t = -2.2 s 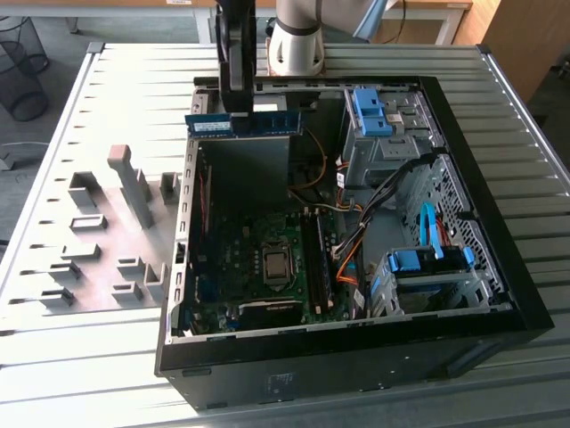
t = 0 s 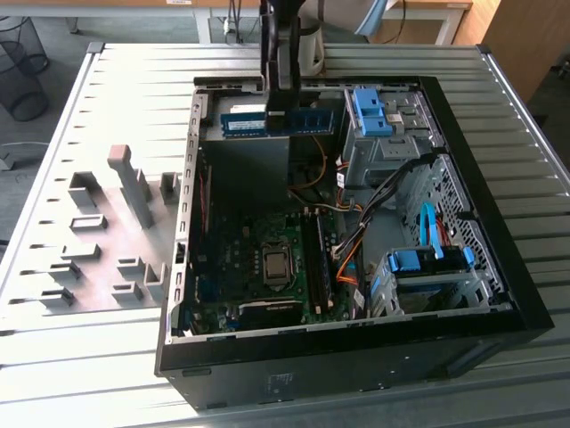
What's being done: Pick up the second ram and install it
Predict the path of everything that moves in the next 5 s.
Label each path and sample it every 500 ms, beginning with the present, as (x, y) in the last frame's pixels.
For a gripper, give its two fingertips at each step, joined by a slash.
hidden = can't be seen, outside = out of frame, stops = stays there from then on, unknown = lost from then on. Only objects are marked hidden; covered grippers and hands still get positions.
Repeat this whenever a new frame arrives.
blue RAM stick: (277, 123) (285, 123) (292, 123) stops
black two-finger gripper: (276, 131)/(276, 126) (284, 130)/(284, 126) (291, 130)/(291, 126) stops

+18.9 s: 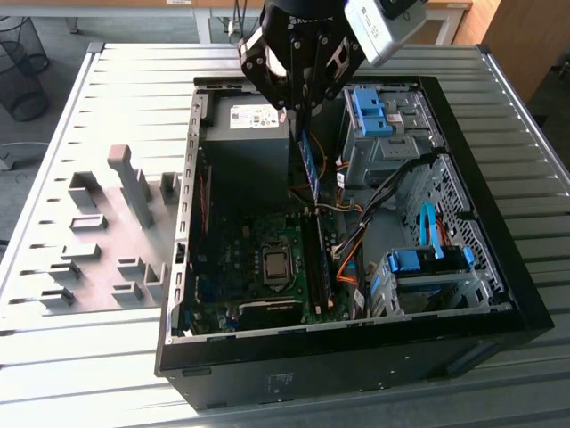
blue RAM stick: (301, 140) (301, 141) (301, 143) (301, 144) (301, 146) (301, 149) (301, 151) (301, 153) stops
black two-finger gripper: (295, 136)/(301, 136) (295, 138)/(301, 137) (295, 139)/(302, 139) (295, 141)/(302, 140) (295, 143)/(302, 142) (295, 145)/(302, 144) (295, 147)/(302, 147) (296, 150)/(302, 149) stops

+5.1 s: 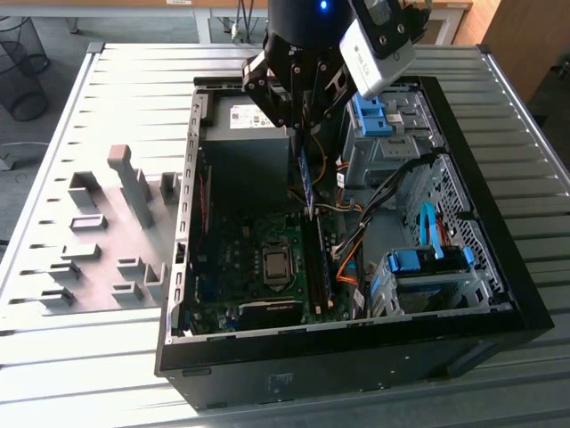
blue RAM stick: (301, 156) (301, 157) (301, 158) (301, 159) (301, 160) (301, 162) (301, 163) (301, 165) stops
black two-finger gripper: (296, 152)/(302, 152) (296, 154)/(302, 153) (296, 155)/(302, 154) (296, 156)/(302, 155) (296, 157)/(302, 156) (296, 158)/(302, 157) (296, 159)/(302, 158) (296, 160)/(302, 159) stops

